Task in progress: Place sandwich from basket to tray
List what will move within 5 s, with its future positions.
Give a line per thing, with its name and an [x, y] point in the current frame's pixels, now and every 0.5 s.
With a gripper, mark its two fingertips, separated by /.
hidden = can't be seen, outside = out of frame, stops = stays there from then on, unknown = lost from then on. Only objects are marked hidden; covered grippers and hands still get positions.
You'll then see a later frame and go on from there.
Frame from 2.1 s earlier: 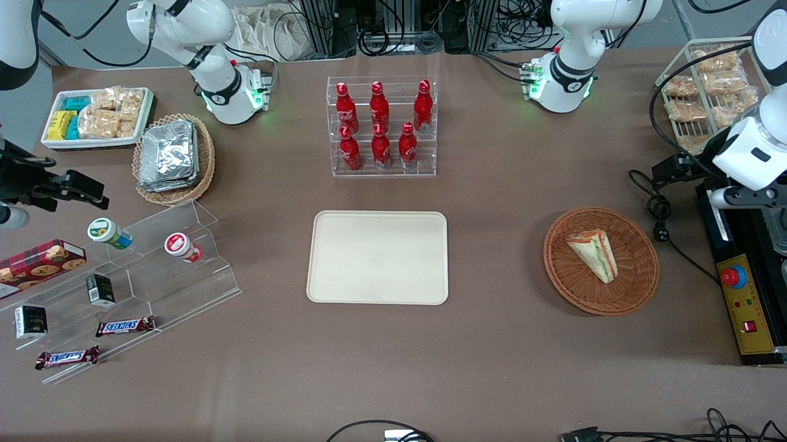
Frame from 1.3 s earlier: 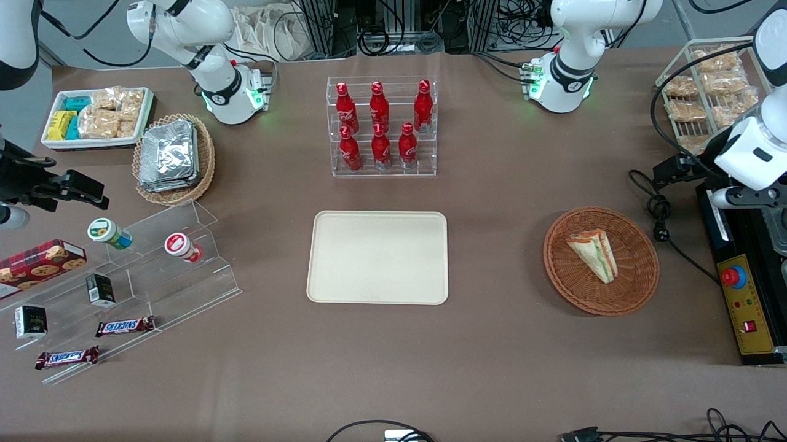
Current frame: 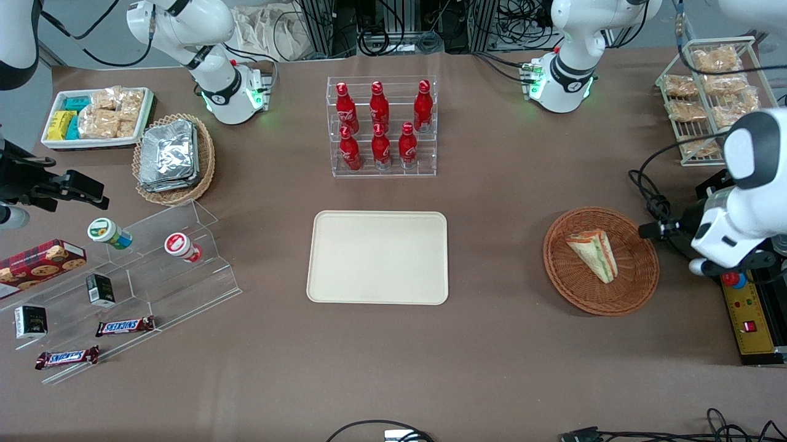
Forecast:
wrapped triangular sandwich: [594, 254] [594, 254] [594, 254] [594, 254] [592, 252] [588, 247] [573, 241] [516, 232] [474, 232] [443, 235] [424, 242]
gripper: [641, 233]/[679, 227] [609, 258]/[638, 242] [595, 263]/[621, 247] [585, 262]/[610, 245] [584, 256]/[598, 247] [593, 254]/[602, 248] [564, 247]/[574, 244] [506, 237]/[518, 235] [464, 235]/[475, 234] [433, 236]/[445, 235] [418, 240]/[430, 240]

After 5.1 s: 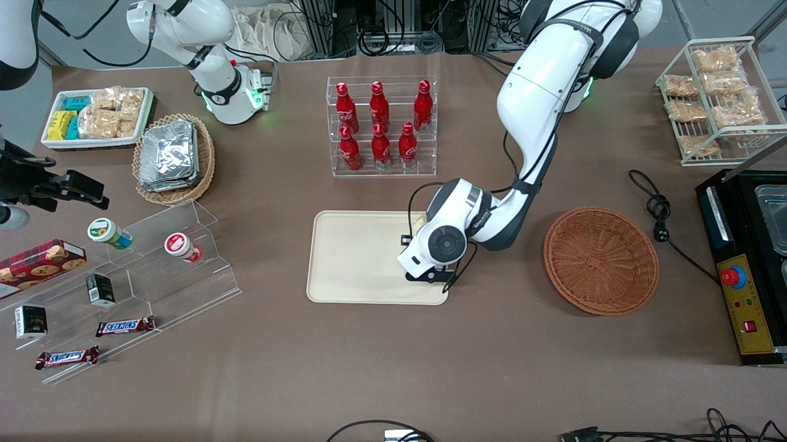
gripper: [418, 241]/[429, 241] [410, 245]/[437, 245] [442, 256]/[477, 253] [532, 240]/[576, 239] [641, 197]/[692, 193] [662, 186]/[711, 180] [654, 182]/[702, 176] stops

